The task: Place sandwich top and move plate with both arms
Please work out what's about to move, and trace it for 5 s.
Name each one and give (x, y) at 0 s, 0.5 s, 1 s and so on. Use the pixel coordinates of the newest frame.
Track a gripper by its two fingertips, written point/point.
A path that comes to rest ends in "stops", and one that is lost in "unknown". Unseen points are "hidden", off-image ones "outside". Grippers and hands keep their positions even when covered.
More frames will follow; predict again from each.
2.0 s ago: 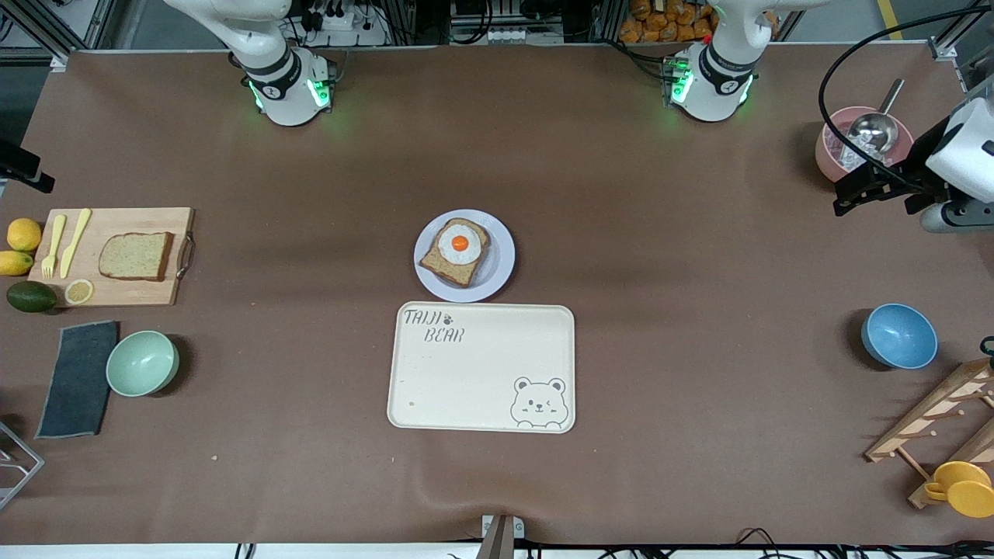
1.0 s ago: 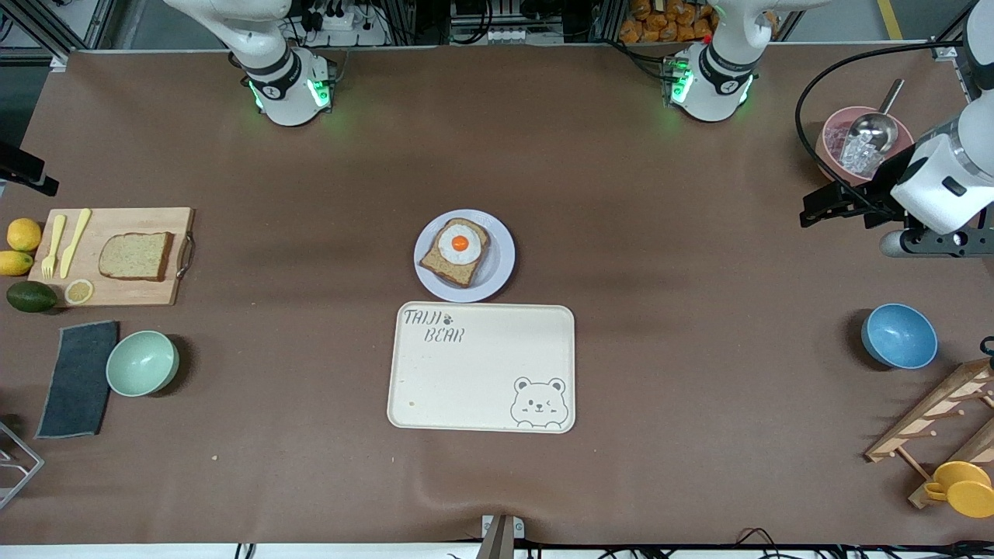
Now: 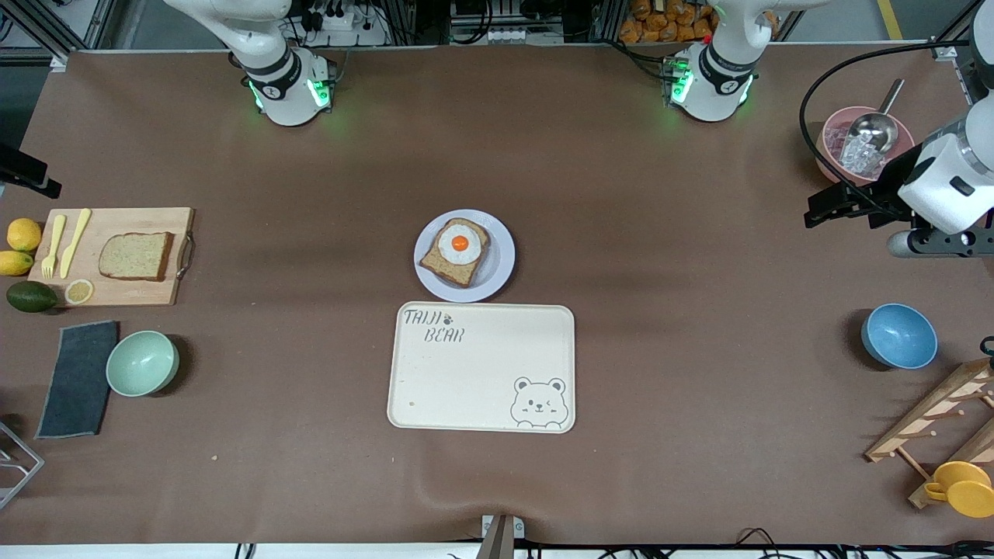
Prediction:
robot's right gripper: outside/(56, 192) outside/(59, 193) outside/(59, 193) outside/(64, 195) (16, 204)/(79, 202) (57, 226)/(116, 221) (51, 249)/(103, 253) (23, 246)/(65, 245) (66, 256)/(104, 255) (85, 250)/(119, 251) (90, 249)/(122, 250)

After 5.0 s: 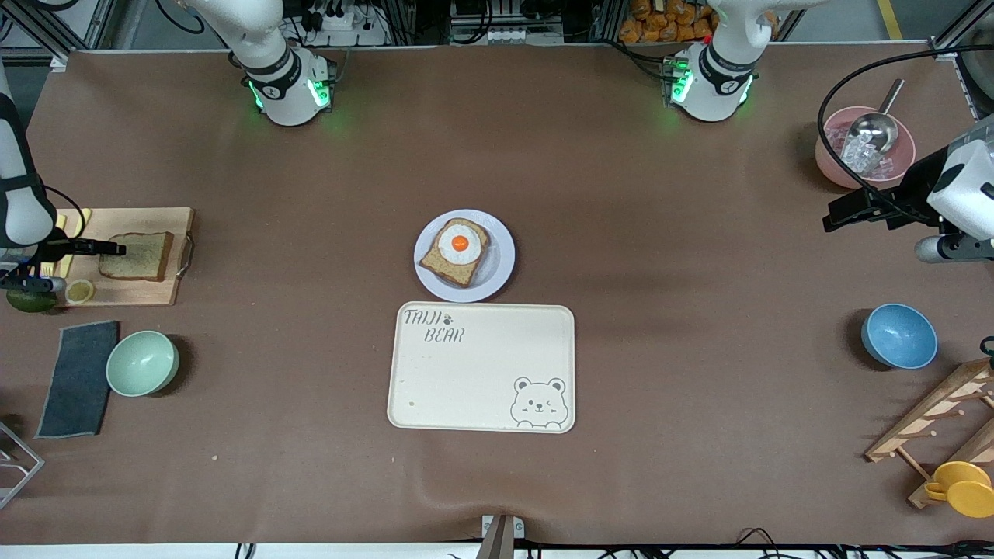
plain bread slice: (135, 256) (135, 256) (135, 256) (137, 261) (137, 274) (203, 283) (342, 273) (438, 251) (457, 250) stops
robot's right gripper: (92, 249)/(122, 250) (106, 250)/(118, 251) (108, 250)/(111, 250) (106, 254)/(109, 254) (89, 264)/(92, 264) (153, 290)/(156, 288) (313, 292)/(315, 289) (429, 259)/(430, 256) (438, 270)/(439, 267) (431, 278)/(432, 275) (430, 276)/(431, 273)

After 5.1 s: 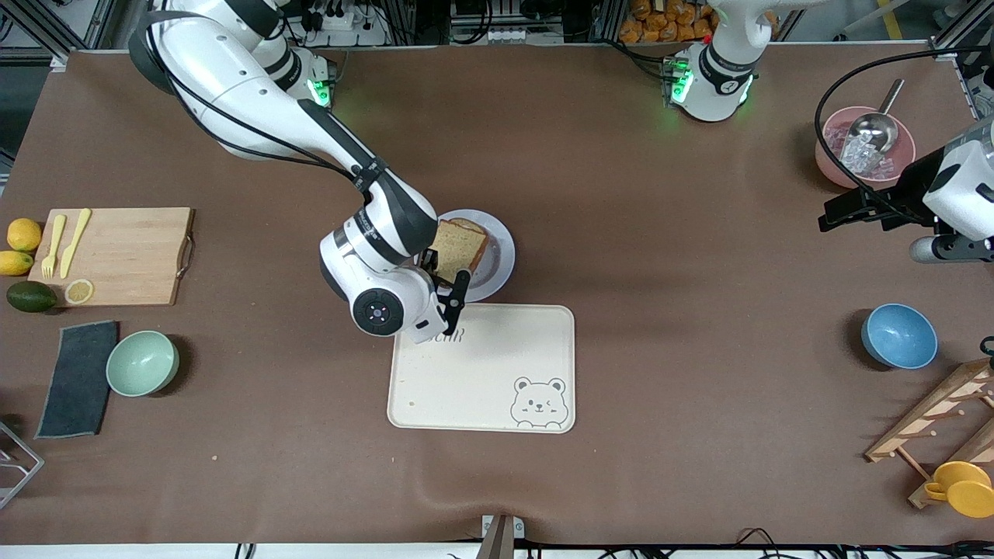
robot's left gripper: (823, 226)/(880, 225) (824, 227)/(882, 225) (804, 227)/(853, 228) (768, 265)/(800, 265) (675, 261)/(695, 263) (619, 264)/(634, 266) (555, 265)/(569, 266) (542, 253)/(554, 262) (523, 249)/(532, 259) (507, 248)/(516, 258) (499, 252)/(507, 260)
robot's right gripper: (432, 274)/(433, 271) (421, 291)/(430, 262) (379, 312)/(395, 274) (289, 339)/(318, 307) (177, 310)/(225, 295) (141, 255)/(195, 259) (74, 227)/(132, 233) (64, 186)/(120, 189) (35, 183)/(94, 186) (32, 193)/(93, 196) (37, 201)/(98, 202)

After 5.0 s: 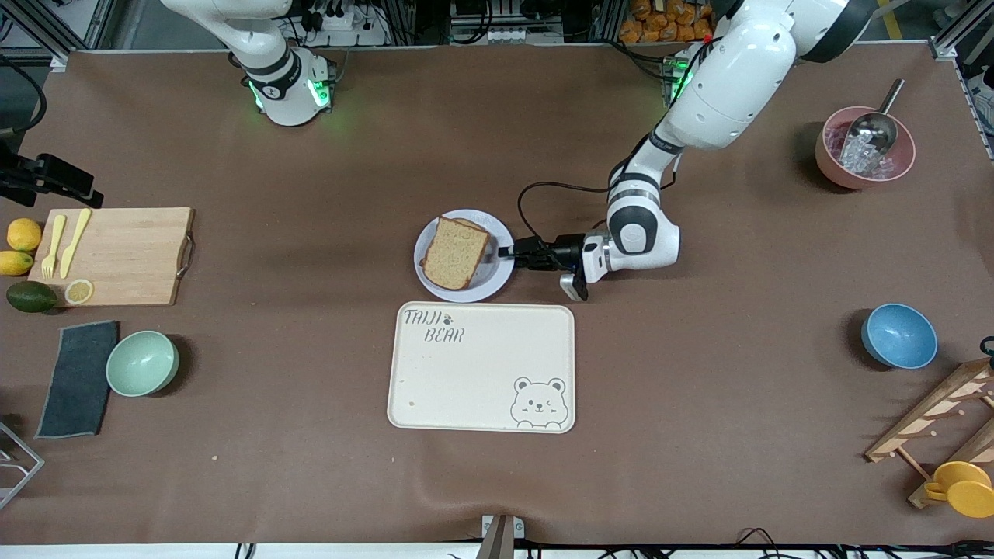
plain bread slice: (455, 253) (455, 253) (458, 256) (458, 258) (457, 258) (458, 261) (487, 305) (510, 344) (517, 362) stops
round lavender plate: (464, 255) (463, 255) (462, 255) (461, 256) (460, 257) (460, 260) (487, 301) (509, 339) (516, 358) stops
bread slice with fried egg: (455, 252) (455, 252) (454, 250) (453, 252) (451, 252) (452, 255) (477, 297) (498, 335) (507, 354) stops
robot's left gripper: (498, 252)/(506, 260) (493, 255)/(498, 260) (496, 259)/(496, 259) (495, 259)/(496, 260) (494, 261)/(495, 262) (496, 259)/(497, 260) (525, 294)/(526, 295) (550, 340)/(551, 341) (558, 356)/(559, 356) (554, 353)/(554, 354) (549, 350)/(550, 351)

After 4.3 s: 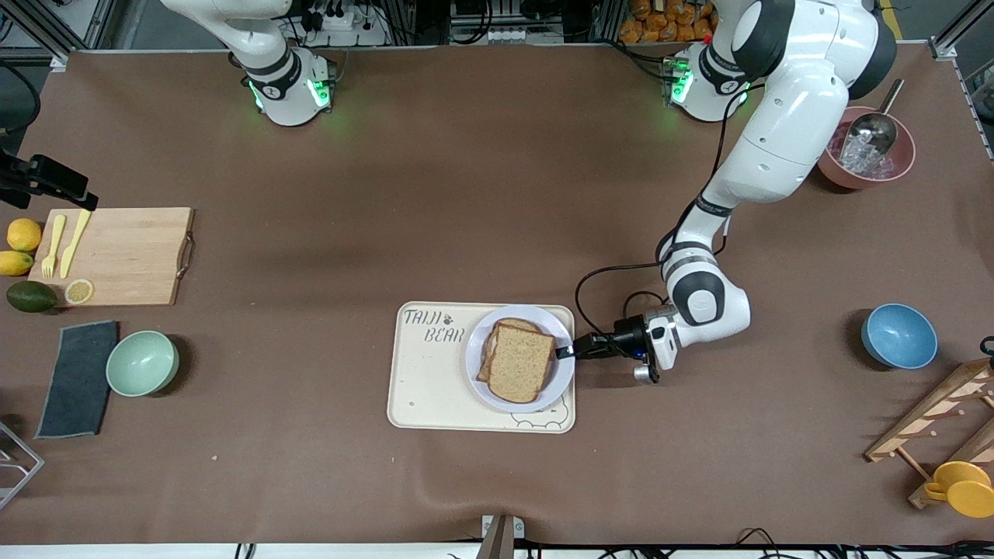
robot's left gripper: (557, 355)/(557, 356) (548, 350)/(549, 351) (553, 351)/(557, 353) (568, 357)/(572, 359) (592, 357)/(597, 359) (605, 359)/(611, 360) (619, 359)/(626, 360) (644, 339)/(655, 343) (719, 290)/(749, 303) (785, 239)/(842, 255) (808, 216)/(874, 233)

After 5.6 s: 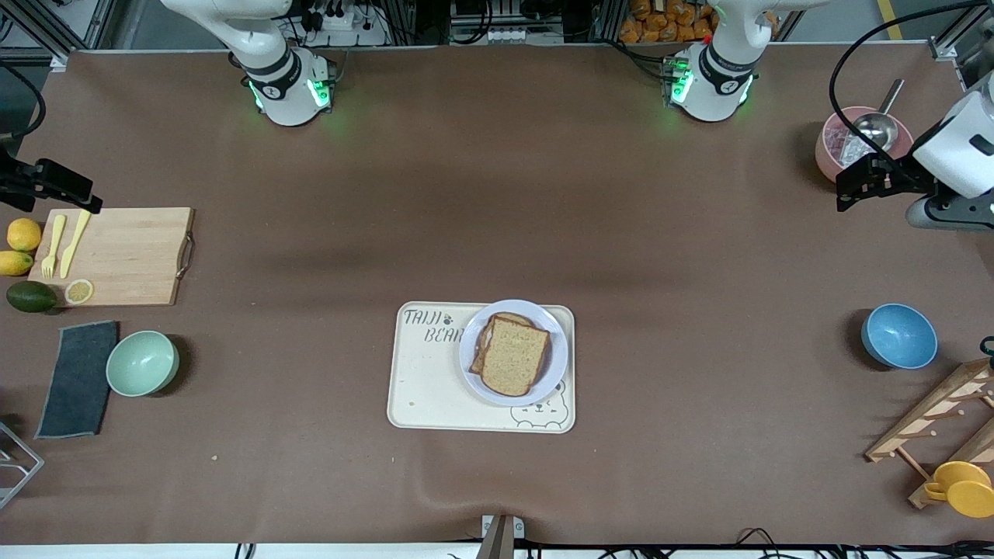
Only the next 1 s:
robot's left gripper: (841, 207)/(911, 212) (835, 197)/(903, 198) (828, 198)/(894, 198)

